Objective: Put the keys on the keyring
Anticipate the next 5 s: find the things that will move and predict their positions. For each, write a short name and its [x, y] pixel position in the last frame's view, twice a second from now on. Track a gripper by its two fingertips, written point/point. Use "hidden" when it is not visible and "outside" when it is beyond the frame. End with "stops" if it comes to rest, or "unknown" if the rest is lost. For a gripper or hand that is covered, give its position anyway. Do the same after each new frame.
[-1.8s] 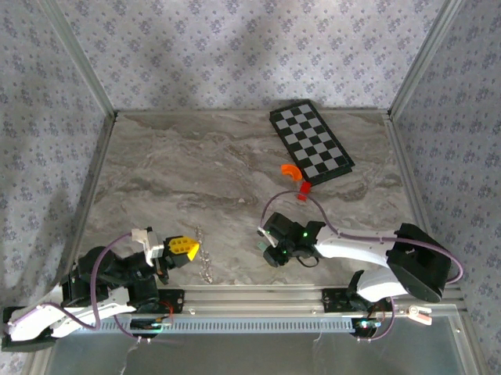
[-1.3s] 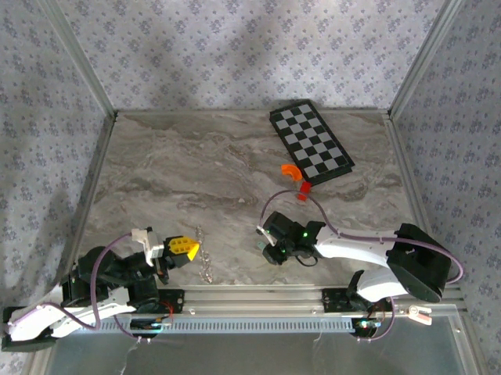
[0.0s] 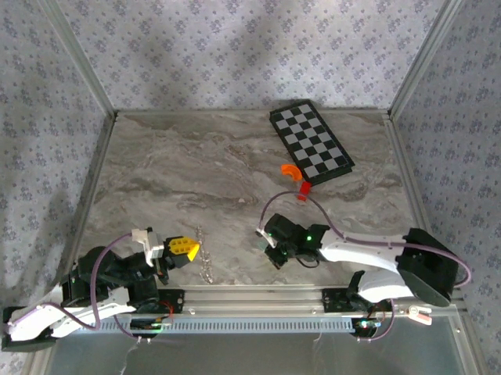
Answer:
robot's right gripper: [269, 252]/[269, 252] [272, 245]/[272, 245] [266, 234]/[267, 234] [251, 219]/[251, 219] [253, 231]/[254, 231] [263, 248]/[263, 248] [264, 252]/[265, 251] [263, 255]/[272, 248] [263, 253]/[271, 247] [262, 255]/[268, 250] [262, 252]/[265, 249]

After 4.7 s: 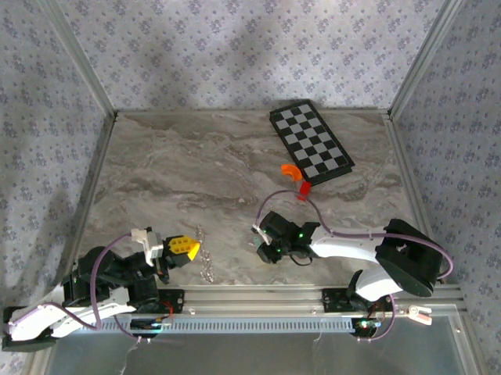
large metal keyring with small rings: [204, 255] [204, 255] [204, 255] [204, 255] [204, 255] [210, 258] [216, 262] [217, 262] [222, 262] [223, 262] [225, 258]
green-headed key: [256, 244] [256, 244] [256, 244] [256, 244] [258, 251] [252, 252] [247, 253] [244, 258] [240, 258] [236, 257] [232, 256]
robot's left gripper: [199, 242]/[199, 242] [199, 242]/[199, 242] [199, 242]/[199, 242] [199, 242]/[199, 242] [199, 242]/[199, 242] [200, 243]/[200, 243] [212, 249]/[212, 249] [215, 250]/[215, 250] [219, 251]/[219, 251] [222, 251]/[222, 251] [222, 248]/[222, 248]
robot's right gripper: [261, 253]/[267, 249] [262, 252]/[265, 249] [263, 251]/[265, 250] [263, 250]/[263, 250] [260, 244]/[260, 244] [255, 241]/[255, 241] [249, 247]/[249, 247] [249, 253]/[249, 253] [243, 254]/[243, 253] [239, 252]/[239, 251] [235, 252]/[235, 252]

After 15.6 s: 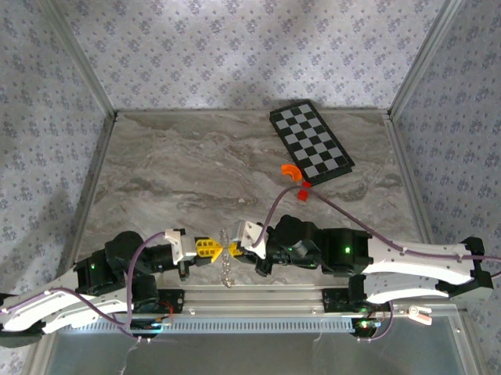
robot's left gripper: [223, 247]/[223, 247] [224, 245]/[224, 245] [226, 245]/[226, 245] [227, 245]/[227, 245] [226, 243]/[226, 243] [227, 242]/[227, 242] [227, 240]/[227, 240] [226, 239]/[226, 239] [221, 237]/[221, 237] [219, 246]/[219, 246] [220, 248]/[220, 248]
robot's right gripper: [230, 249]/[230, 249] [231, 248]/[231, 248] [232, 248]/[232, 248] [231, 248]/[232, 248] [231, 247]/[231, 246] [231, 245]/[231, 245] [232, 245]/[233, 245] [232, 244]/[232, 244] [238, 254]/[240, 242] [237, 254]/[239, 243] [229, 253]/[231, 242]

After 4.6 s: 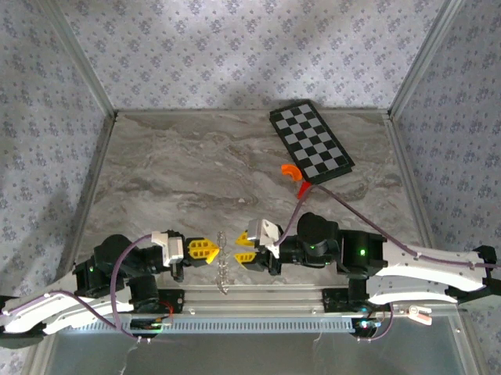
large metal keyring with small rings: [222, 262] [223, 261] [223, 260] [224, 260] [229, 256] [235, 257] stops
robot's left gripper: [220, 247]/[220, 247] [220, 247]/[220, 247] [221, 247]/[221, 247] [221, 247]/[221, 247] [222, 235]/[224, 241] [222, 237]/[225, 248] [228, 235]/[231, 245] [230, 236]/[232, 244] stops
robot's right gripper: [235, 255]/[237, 243] [228, 254]/[229, 243] [224, 253]/[225, 244] [225, 247]/[225, 247] [233, 242]/[233, 242] [241, 242]/[241, 242] [237, 245]/[237, 245] stops

